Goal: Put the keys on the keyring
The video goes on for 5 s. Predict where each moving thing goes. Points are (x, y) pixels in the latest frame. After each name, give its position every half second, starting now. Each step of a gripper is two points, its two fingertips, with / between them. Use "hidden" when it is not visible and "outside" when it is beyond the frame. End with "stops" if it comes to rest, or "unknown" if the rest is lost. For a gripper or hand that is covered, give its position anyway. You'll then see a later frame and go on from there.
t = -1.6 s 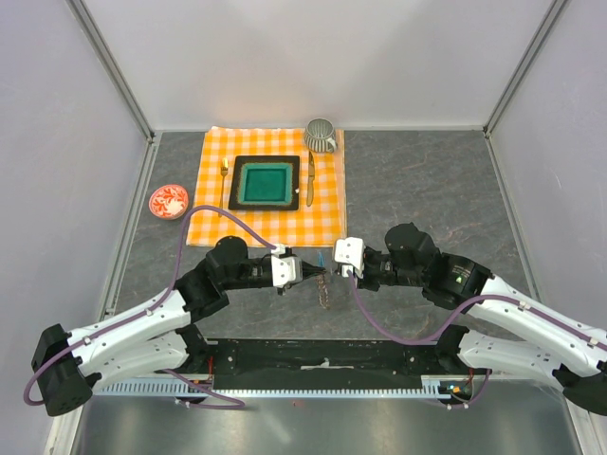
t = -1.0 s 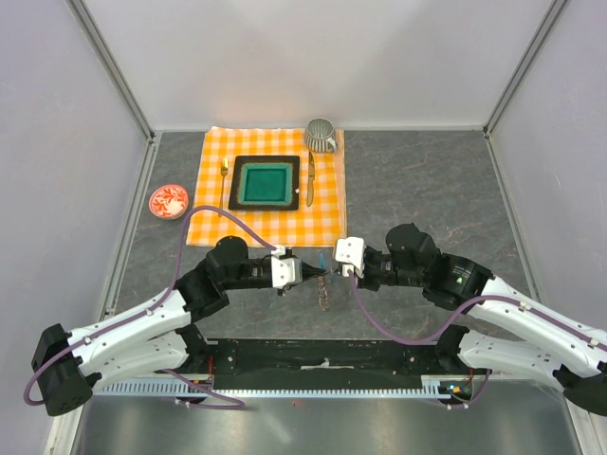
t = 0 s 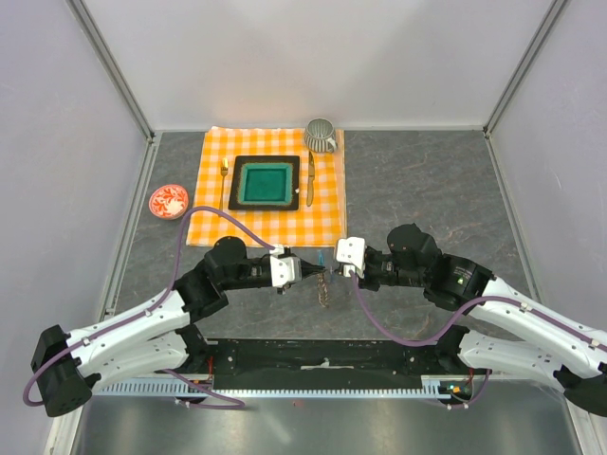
robot's right gripper: (336, 270)/(336, 270) (336, 270)/(336, 270) (336, 270)/(336, 270) (336, 270)/(336, 270) (336, 270)/(336, 270) (336, 271)/(336, 271) (335, 274)/(335, 274) (332, 274)/(332, 274) (331, 275)/(331, 275) (336, 276)/(338, 260) (330, 273)/(332, 258)

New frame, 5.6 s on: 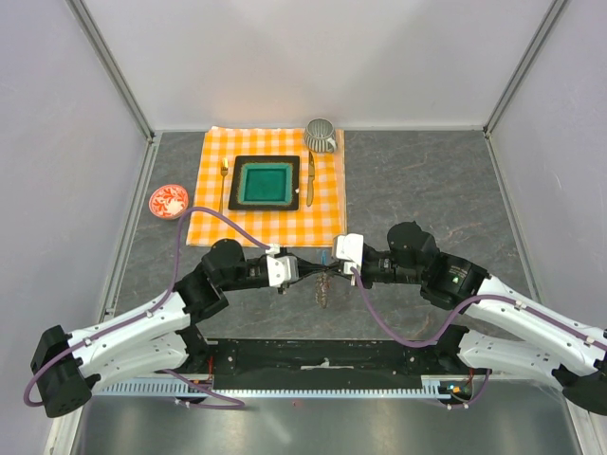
metal keyring with blue handle: (322, 281) (322, 279) (321, 273) (321, 274) (322, 274) (322, 276) (319, 271) (307, 272) (292, 279) (275, 286) (285, 293)
blue-tagged key: (329, 274) (327, 272) (326, 268) (326, 268) (326, 269) (327, 270) (328, 268) (332, 264) (337, 259) (343, 255) (347, 256)
robot's left gripper: (326, 267)/(326, 267) (325, 266)/(325, 266) (324, 261)/(324, 261) (324, 262)/(324, 262) (324, 263)/(324, 263) (324, 264)/(324, 264) (322, 257)/(322, 257) (320, 248)/(320, 248) (322, 260)/(322, 260) (280, 263)/(280, 263) (309, 288)/(309, 288)
robot's right gripper: (326, 268)/(326, 268) (326, 269)/(326, 265) (331, 268)/(333, 257) (330, 266)/(332, 256) (330, 262)/(330, 262) (331, 263)/(331, 263) (331, 262)/(331, 262) (331, 261)/(331, 261) (339, 255)/(339, 255) (346, 253)/(346, 253) (352, 248)/(352, 248)

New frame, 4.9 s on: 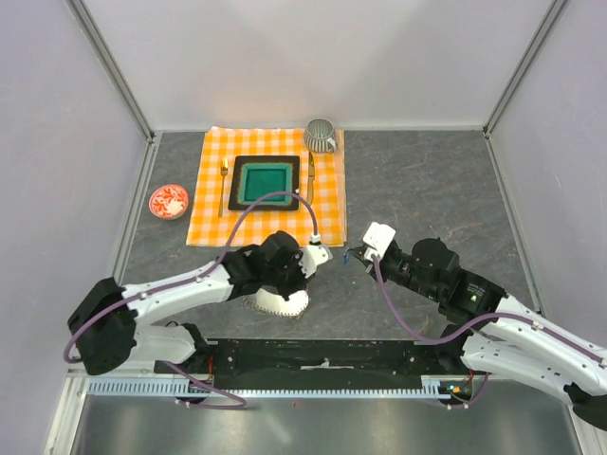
metal keyring with blue handle: (283, 293) (299, 291) (306, 288) (305, 288) (304, 288) (306, 287) (310, 286) (317, 283) (321, 276) (331, 278) (328, 281)
blue-tagged key: (346, 257) (351, 250) (352, 251) (351, 251) (351, 251) (350, 254) (347, 260) (344, 267) (344, 268) (341, 268) (332, 267)
robot's left gripper: (305, 287)/(305, 287) (326, 283)/(326, 283) (332, 279)/(332, 279) (327, 277)/(328, 279) (327, 278)/(328, 279) (329, 279)/(329, 279) (326, 277)/(326, 277) (327, 267)/(327, 267) stops
robot's right gripper: (351, 249)/(351, 249) (354, 246)/(354, 246) (355, 245)/(355, 245) (355, 245)/(355, 245) (355, 245)/(355, 245) (355, 245)/(355, 245) (356, 246)/(356, 246) (349, 261)/(349, 261) (352, 263)/(352, 263) (349, 259)/(349, 259) (342, 266)/(342, 266)

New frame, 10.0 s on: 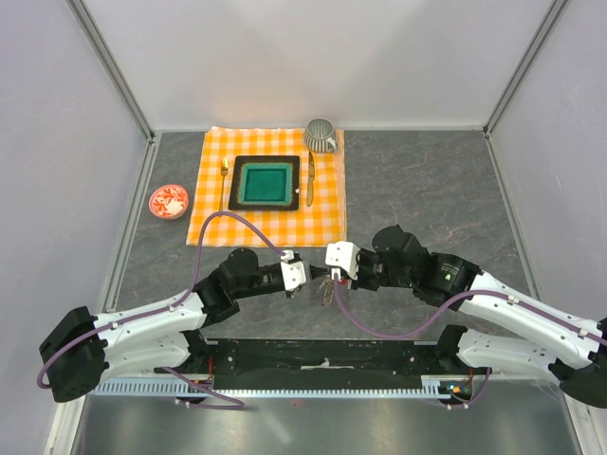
red-tagged key: (343, 282) (343, 282) (343, 282) (342, 284) (341, 285) (341, 284) (341, 283) hidden (329, 281) stops

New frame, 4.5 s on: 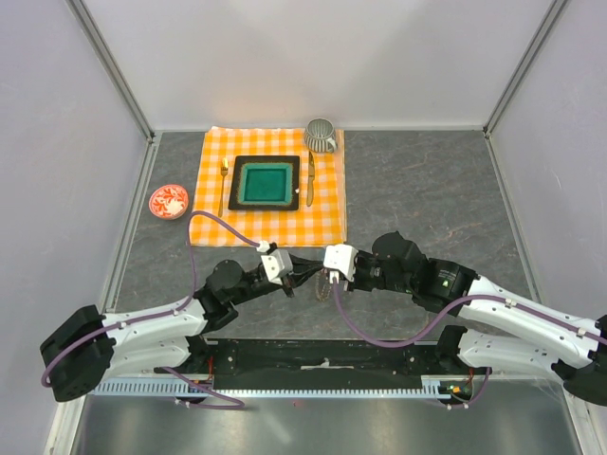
metal keyring with blue handle: (323, 277) (324, 279) (325, 282) (324, 285) (322, 288) (323, 289) (325, 288) (324, 287) (323, 286) (333, 270) (368, 271)
red-tagged key: (326, 278) (327, 280) (328, 282) (327, 288) (327, 293) (328, 289) (326, 289) (326, 287) (325, 286) hidden hidden
robot's left gripper: (327, 263)/(327, 263) (327, 263)/(327, 263) (326, 265)/(326, 265) (327, 271)/(327, 271) (327, 271)/(327, 271) (326, 272)/(326, 272) (326, 271)/(326, 271) (326, 271)/(326, 271) (326, 272)/(326, 272) (315, 267)/(317, 273) (293, 271)/(298, 281)
robot's right gripper: (336, 268)/(336, 268) (333, 271)/(333, 271) (345, 259)/(348, 252) (334, 270)/(335, 264) (332, 275)/(333, 270) (332, 276)/(332, 270) (333, 279)/(334, 273) (331, 277)/(331, 273) (329, 274)/(329, 274) (335, 257)/(335, 257) (366, 250)/(366, 250)

